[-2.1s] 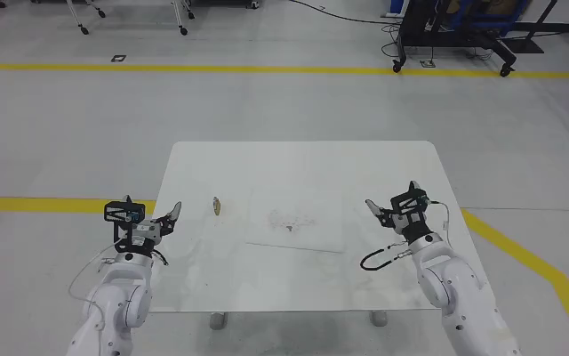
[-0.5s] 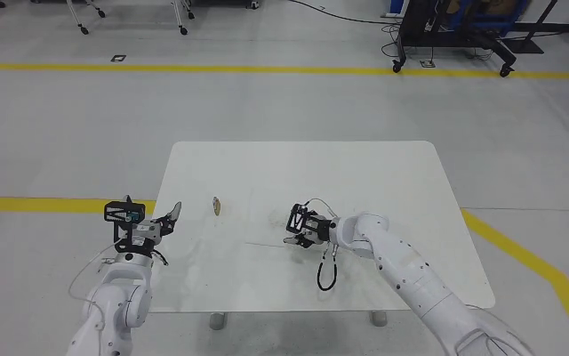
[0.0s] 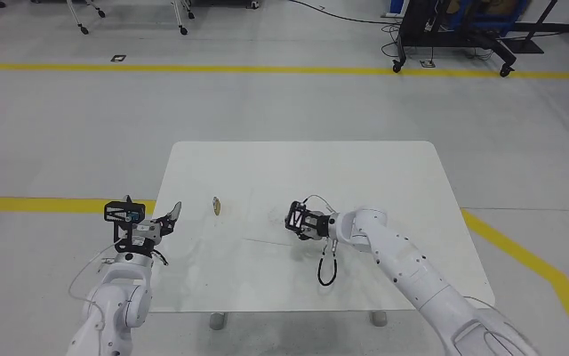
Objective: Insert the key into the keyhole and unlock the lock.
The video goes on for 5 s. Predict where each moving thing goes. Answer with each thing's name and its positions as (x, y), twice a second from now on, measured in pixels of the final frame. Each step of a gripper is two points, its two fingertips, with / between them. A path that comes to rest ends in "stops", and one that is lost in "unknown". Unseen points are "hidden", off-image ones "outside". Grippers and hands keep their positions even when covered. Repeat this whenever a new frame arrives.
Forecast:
small silver key: hidden (293, 221) (298, 197) (302, 194) (296, 199) (291, 204) (270, 202) (260, 203) (256, 207) stops
robot's left gripper: (129, 198)/(186, 204) (129, 198)/(186, 204) (128, 198)/(186, 204) (126, 184)/(188, 200) (200, 185)/(209, 185) (233, 202)/(206, 179) (248, 211)/(231, 200) (255, 210)/(251, 206) (257, 211)/(256, 209) (254, 207)/(254, 207) (248, 198)/(248, 198)
robot's right gripper: (286, 224)/(286, 223) (290, 219)/(290, 219) (303, 192)/(303, 192) (309, 188)/(309, 187) (309, 188)/(309, 187) (294, 200)/(295, 199) (274, 196)/(274, 196) (264, 196)/(264, 196) (259, 205)/(259, 204) (258, 209)/(258, 208) (266, 215)/(263, 207)

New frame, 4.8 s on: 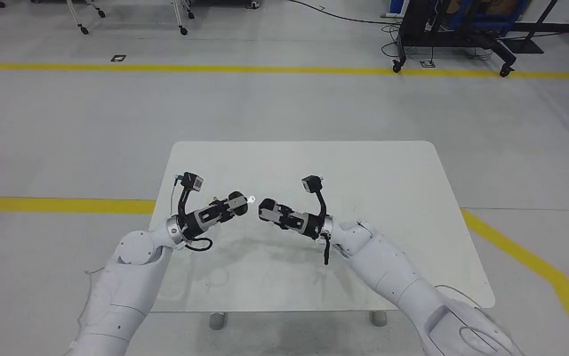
small silver key: (249, 199) (258, 219) (265, 233) (266, 237) (269, 240) (291, 224) stops
robot's left gripper: (247, 197)/(246, 197) (255, 217)/(255, 217) (265, 231)/(265, 231) (267, 234)/(267, 235) (267, 235)/(267, 235) (243, 214)/(249, 222) (214, 193)/(246, 219) (190, 191)/(231, 204) (209, 194)/(230, 200) (207, 199)/(229, 206) (213, 201)/(224, 204)
robot's right gripper: (263, 213)/(261, 207) (273, 216)/(273, 218) (269, 234)/(270, 237) (267, 238)/(267, 239) (268, 241)/(268, 241) (297, 223)/(297, 223) stops

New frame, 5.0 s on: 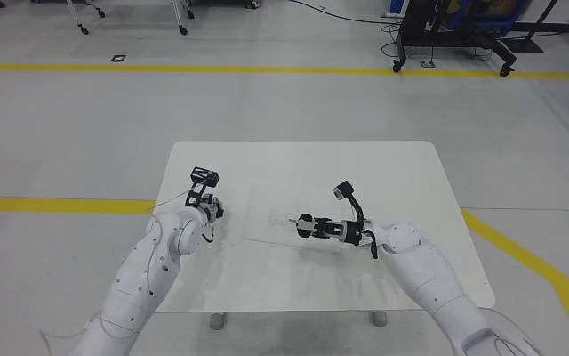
small silver key: (294, 221) (294, 221) (294, 221) (294, 221) (294, 221) (294, 221) (294, 221) (294, 221) (292, 219) (278, 212) (257, 210)
brass padlock: (217, 206) (218, 204) (220, 205) (222, 209) (217, 211) (215, 214) (217, 215) (217, 209) (218, 194) (220, 190) (226, 189)
robot's left gripper: (213, 201)/(224, 204) (218, 199)/(219, 199) (216, 202)/(217, 202) (220, 202)/(221, 202) (216, 203)/(217, 203) (215, 210)/(216, 210) (215, 211)/(218, 212) (219, 209)/(220, 209) (216, 190)/(216, 190) (213, 185)/(213, 185) (222, 187)/(221, 186)
robot's right gripper: (296, 224)/(296, 224) (296, 224)/(296, 224) (296, 224)/(296, 224) (296, 224)/(296, 224) (296, 224)/(296, 224) (296, 224)/(296, 224) (296, 224)/(296, 224) (296, 224)/(296, 224) (296, 224)/(296, 224) (272, 214)/(272, 214) (257, 213)/(256, 213)

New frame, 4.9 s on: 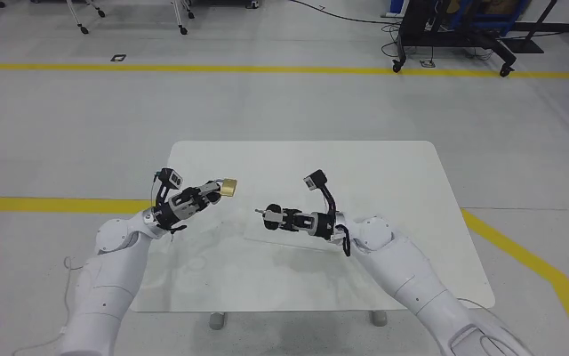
small silver key: (260, 212) (245, 201) (236, 189) (238, 179) (243, 177) (241, 182) (236, 187) (232, 194) (235, 197) (240, 196) (243, 196)
brass padlock: (225, 187) (232, 199) (234, 203) (234, 201) (239, 205) (236, 209) (230, 211) (219, 209) (226, 199) (222, 186) (229, 183)
robot's left gripper: (219, 184)/(218, 184) (229, 197)/(228, 196) (233, 203)/(232, 202) (234, 203)/(234, 202) (235, 204)/(235, 203) (240, 210)/(240, 210) (239, 213)/(238, 213) (228, 198)/(227, 198) (233, 190)/(232, 190) (227, 177)/(227, 177) (239, 173)/(239, 173)
robot's right gripper: (264, 215)/(263, 215) (241, 203)/(241, 203) (238, 191)/(238, 191) (240, 180)/(240, 180) (247, 182)/(247, 182) (247, 175)/(247, 175) (243, 183)/(243, 183) (235, 197)/(235, 197) (237, 197)/(237, 197) (242, 199)/(242, 199) (255, 204)/(255, 204)

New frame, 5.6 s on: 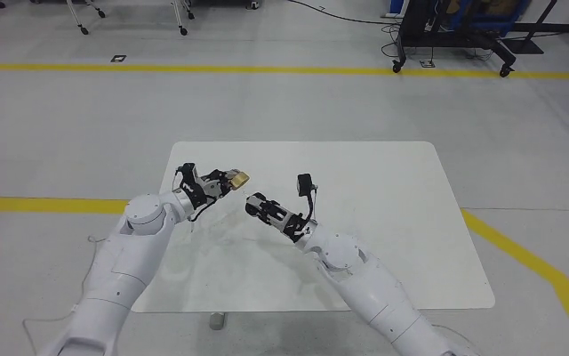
small silver key: (246, 196) (250, 193) (248, 193) (249, 192) (246, 187) (246, 187) hidden hidden hidden hidden (237, 186)
robot's left gripper: (241, 171)/(240, 171) (241, 175)/(241, 175) (244, 178)/(244, 177) (246, 180)/(246, 179) (242, 176)/(242, 176) (245, 184)/(245, 184) (245, 185)/(245, 185) (243, 182)/(243, 181) (232, 161)/(232, 161) (238, 168)/(238, 167) (240, 170)/(240, 169)
robot's right gripper: (248, 197)/(248, 197) (251, 195)/(251, 195) (248, 195)/(248, 195) (249, 193)/(249, 193) (251, 181)/(254, 197) (268, 155)/(258, 174) (242, 170)/(242, 172) (243, 169)/(243, 169) (247, 177)/(241, 193) (242, 181)/(238, 190) (238, 186)/(238, 188)

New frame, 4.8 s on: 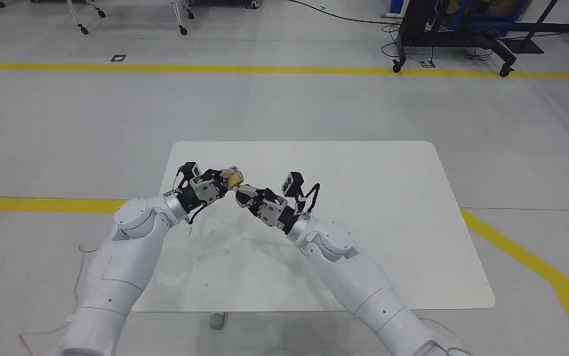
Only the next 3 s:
small silver key: (237, 186) (237, 186) (239, 184) (247, 185) (261, 198) (275, 211) (284, 219)
brass padlock: (234, 178) (234, 178) (235, 176) (241, 179) (254, 191) (267, 204) (275, 212)
robot's left gripper: (240, 170)/(240, 170) (241, 170)/(241, 170) (241, 168)/(241, 168) (236, 165)/(236, 164) (255, 184)/(255, 184) (275, 207)/(275, 207) (252, 181)/(271, 161)
robot's right gripper: (239, 186)/(239, 187) (237, 187)/(236, 190) (240, 181)/(240, 182) (246, 170)/(236, 184) (325, 143)/(301, 170) (359, 137)/(329, 161) (359, 137)/(329, 161)

